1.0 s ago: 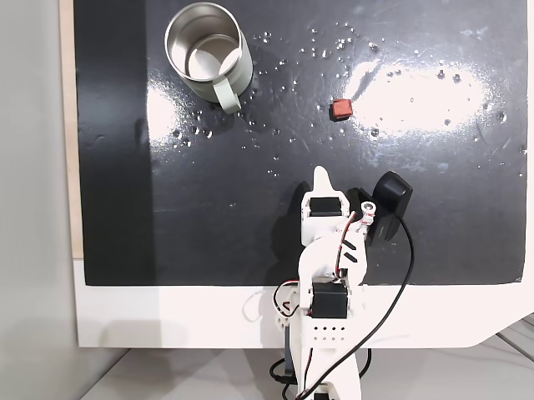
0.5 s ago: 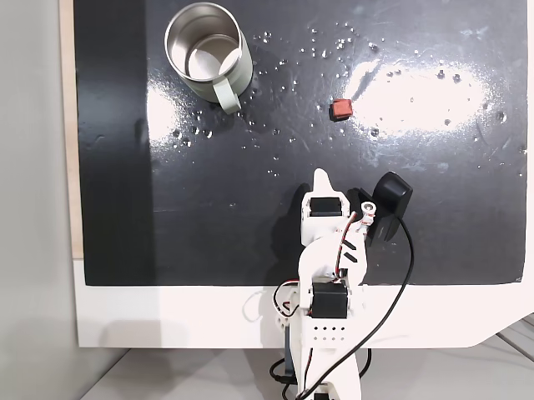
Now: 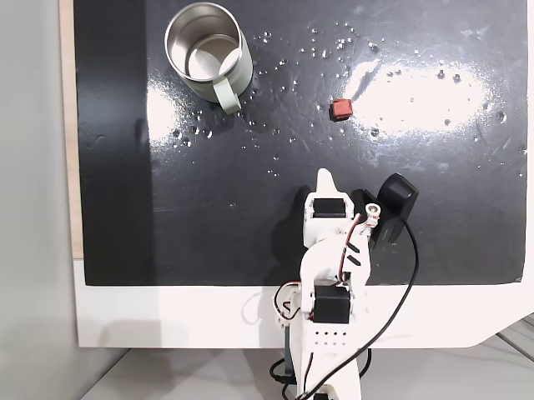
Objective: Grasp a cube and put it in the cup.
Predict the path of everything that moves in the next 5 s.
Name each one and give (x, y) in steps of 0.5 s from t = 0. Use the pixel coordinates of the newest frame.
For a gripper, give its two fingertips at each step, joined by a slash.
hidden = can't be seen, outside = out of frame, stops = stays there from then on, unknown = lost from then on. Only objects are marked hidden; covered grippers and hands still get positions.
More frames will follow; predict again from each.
gripper: (328, 172)/(328, 172) (330, 134)/(330, 134) (345, 117)/(345, 117) (343, 113)/(343, 113) (338, 114)/(339, 99) (337, 121)/(339, 86) (339, 125)/(342, 92) (339, 127)/(340, 101) (339, 127)/(339, 117) (339, 117)/(340, 106) (335, 104)/(336, 91)

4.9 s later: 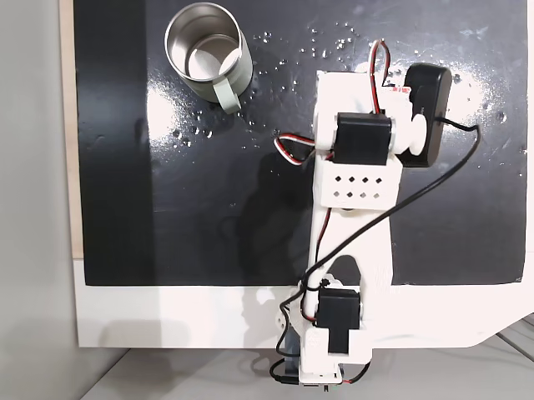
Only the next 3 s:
gripper: (333, 105)/(335, 92) (324, 97)/(326, 83) (253, 76)/(251, 62) (202, 66)/(199, 53) (189, 59)/(185, 46) (209, 51)/(200, 5) (197, 58)/(186, 14)

